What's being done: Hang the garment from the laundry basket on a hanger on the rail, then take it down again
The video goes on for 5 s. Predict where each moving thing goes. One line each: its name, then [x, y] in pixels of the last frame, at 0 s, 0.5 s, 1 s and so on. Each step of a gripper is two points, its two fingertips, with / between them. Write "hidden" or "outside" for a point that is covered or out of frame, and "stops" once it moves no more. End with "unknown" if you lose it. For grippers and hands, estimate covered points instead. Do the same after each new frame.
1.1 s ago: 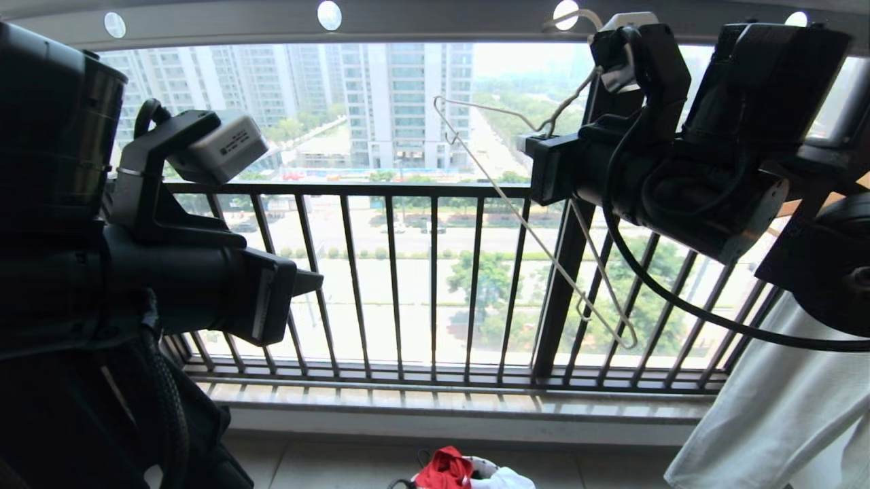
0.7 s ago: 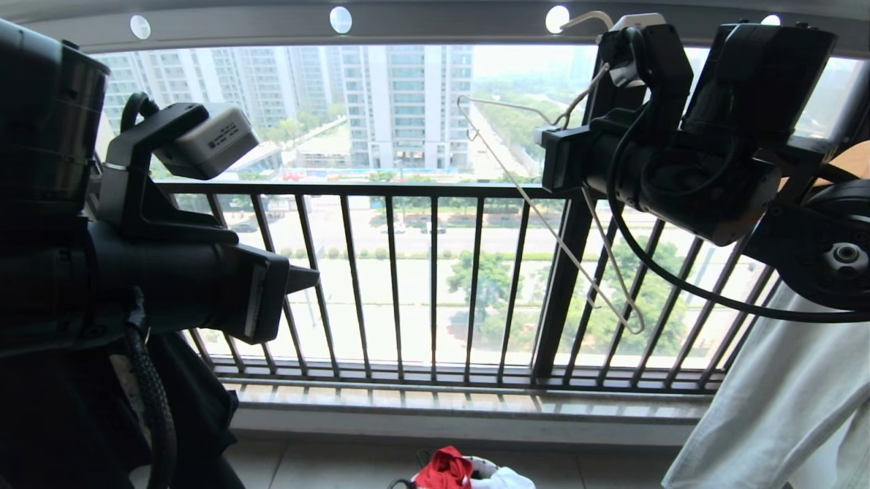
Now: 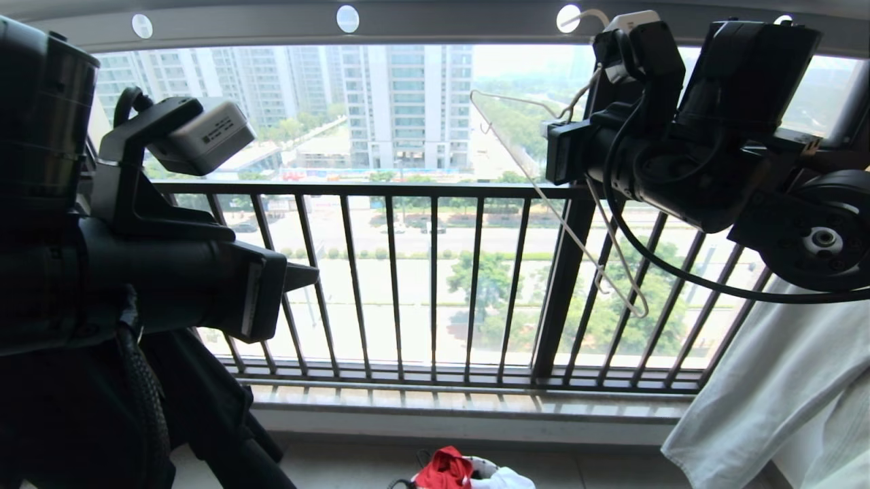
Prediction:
white wire hanger: [563, 166] [549, 176] [537, 179] [549, 181] [576, 186] [587, 202] [560, 207] [551, 207] [536, 201] [519, 194] [501, 187]
robot's left gripper: [313, 268]/[317, 269] [311, 265]/[314, 266] [303, 259]/[306, 260] [300, 256]/[303, 257] [309, 265]/[312, 266] [279, 252]/[282, 253] [67, 312]/[70, 312] outside outside outside outside
robot's right gripper: [544, 131]/[548, 130] [535, 150]/[539, 149] [525, 159]/[551, 150] [531, 165]/[589, 144] [625, 128]/[712, 100] [849, 158]/outside outside outside outside outside outside

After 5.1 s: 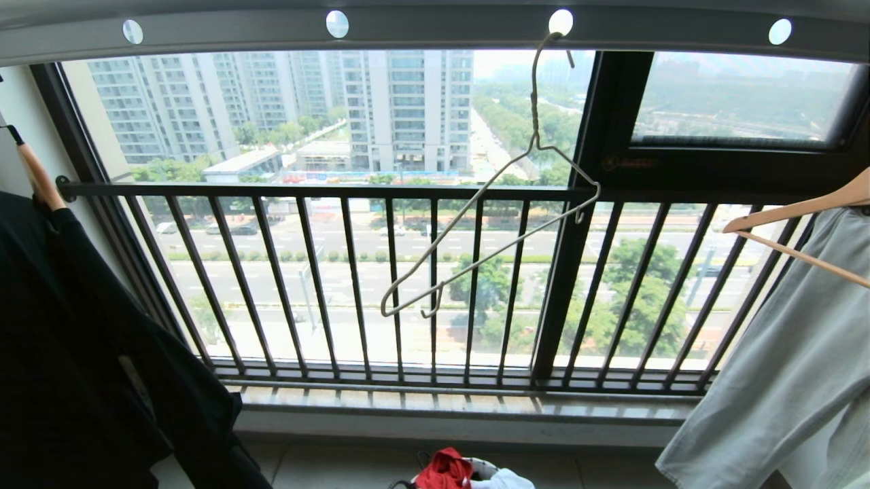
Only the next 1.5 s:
white wire hanger: [499, 186] [517, 194] [539, 202] [557, 208]

